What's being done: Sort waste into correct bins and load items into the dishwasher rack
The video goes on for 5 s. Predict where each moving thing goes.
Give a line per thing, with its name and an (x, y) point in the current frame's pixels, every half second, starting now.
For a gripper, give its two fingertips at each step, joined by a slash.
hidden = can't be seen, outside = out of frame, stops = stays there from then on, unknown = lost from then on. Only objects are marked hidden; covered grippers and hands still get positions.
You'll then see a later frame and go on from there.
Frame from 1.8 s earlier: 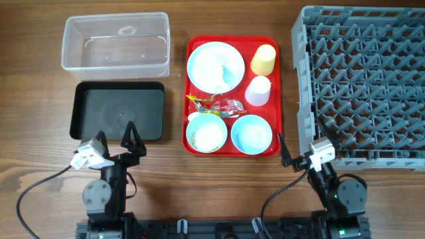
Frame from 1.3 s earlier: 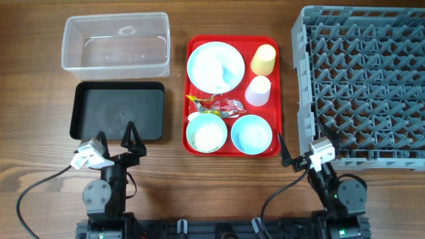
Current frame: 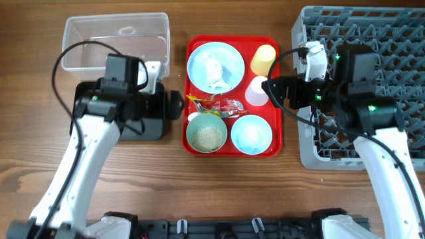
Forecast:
crumpled white napkin: (214, 72) (214, 72) (215, 74) (140, 63) stops
yellow foil wrapper: (207, 106) (207, 106) (207, 106) (207, 106) (207, 106) (206, 104) (205, 102) hidden (129, 42) stops
red foil wrapper: (229, 106) (229, 106) (229, 106) (229, 106) (229, 106) (230, 105) (232, 104) (232, 104) (234, 104) (237, 104) (220, 92)
robot's left gripper: (153, 101)/(184, 103) (202, 57)/(228, 63) (220, 71)/(220, 71) (144, 34)/(145, 34) (175, 74)/(205, 76) (200, 101)/(219, 106) (201, 70)/(201, 70) (121, 39)/(154, 35) (215, 94)/(240, 105) (224, 99)/(234, 103) (214, 74)/(214, 74)
robot's right gripper: (263, 85)/(291, 80) (312, 93)/(352, 95) (304, 97)/(337, 102) (304, 92)/(336, 98) stops

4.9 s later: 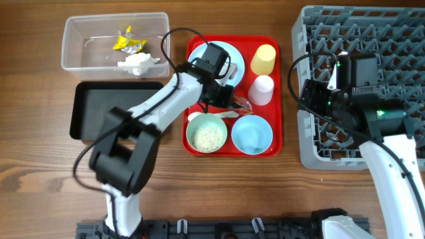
red foil wrapper: (239, 104) (167, 60) (148, 47) stops
green bowl: (207, 133) (207, 133) (207, 133) (207, 133) hidden hidden hidden hidden (126, 98) (134, 101) (132, 95)
white rice: (208, 138) (208, 138) (208, 138) (208, 138) hidden hidden hidden hidden (122, 108) (129, 112) (126, 117)
light blue bowl: (252, 134) (252, 134) (252, 134) (252, 134) (251, 134) (248, 134) (245, 135) stops
robot's left gripper: (227, 101)/(227, 101) (111, 37)/(132, 32) (184, 95)/(210, 101) (203, 136)/(222, 150) (215, 141)/(215, 142) (215, 137)/(215, 137) (205, 135)/(210, 137) (209, 133)/(209, 134) (157, 93)/(157, 93) (142, 92)/(142, 92) (129, 85)/(129, 85)

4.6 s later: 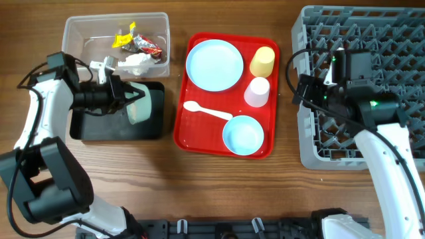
green bowl: (137, 102) (130, 92) (131, 83) (147, 84) (164, 91) (183, 107) (196, 117) stops
white rice: (132, 113) (124, 118) stops
light blue bowl: (243, 135) (243, 135) (243, 135) (243, 135) (243, 135) (243, 135) (243, 135) (250, 131) (273, 108) (357, 13) (350, 22)
robot's left gripper: (144, 94)/(144, 94) (128, 82)/(128, 82) (125, 73)/(125, 73) (125, 73)/(125, 73) (201, 104)/(201, 104) (203, 119)/(212, 123) (149, 83)/(182, 79) (98, 83)/(129, 67) (77, 89)/(106, 69) stops
robot's right gripper: (297, 88)/(332, 97) (296, 89)/(331, 98) (296, 89)/(331, 98) (296, 89)/(331, 98) (294, 88)/(329, 97) (294, 89)/(329, 98) (262, 104)/(293, 106) (256, 132)/(266, 133) (297, 96)/(297, 96) (365, 17)/(365, 17) (359, 25)/(359, 25)

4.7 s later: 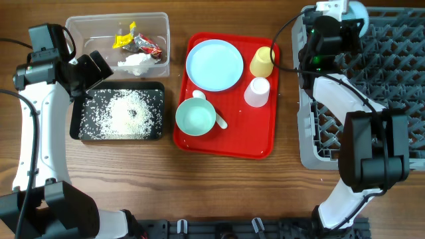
green bowl: (196, 117) (196, 117) (196, 117) (196, 117) (197, 117) (198, 118) (279, 82) (372, 43) (361, 79) (334, 89) (326, 93)
light blue bowl: (355, 19) (347, 25) (335, 32) (323, 40) (320, 42) stops
robot's right gripper: (362, 21)/(362, 21) (355, 29)/(355, 29) (323, 39)/(344, 35) (302, 53)/(330, 44) (206, 106)/(224, 98) (210, 118)/(221, 114) (243, 93)/(243, 93) (384, 42)/(384, 41) (371, 74)/(371, 74) (323, 75)/(341, 65) (309, 45)/(344, 39)

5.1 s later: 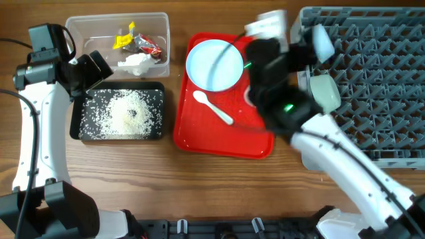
pink cup: (257, 92) (257, 92) (257, 92) (258, 93) (260, 97) (263, 100) (263, 103) (257, 109) (251, 115) (274, 103) (363, 123)
robot's right gripper: (276, 35)/(311, 28) (233, 64)/(273, 54) (232, 69)/(265, 63) (249, 85)/(276, 84) (251, 94)/(271, 94) (255, 94)/(276, 94) (242, 102)/(263, 100) (234, 114)/(260, 110) (234, 116)/(256, 114) (262, 106)/(288, 105) (366, 111)/(392, 127)

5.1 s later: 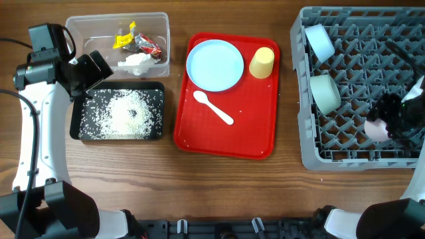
pink cup: (381, 127) (372, 144) (375, 147) stops
yellow cup: (262, 62) (262, 62) (262, 62) (263, 63) (264, 73) (261, 97) (259, 101) (323, 92) (401, 123) (413, 133) (408, 135)
robot's right gripper: (369, 119)/(393, 137) (366, 128)/(393, 150) (286, 59)/(321, 66) (249, 62)/(277, 63) (256, 79)/(275, 78) (244, 98)/(270, 97) (246, 103)/(266, 102) (287, 87)/(311, 88) (412, 111)/outside (406, 123)/outside (409, 117)/outside

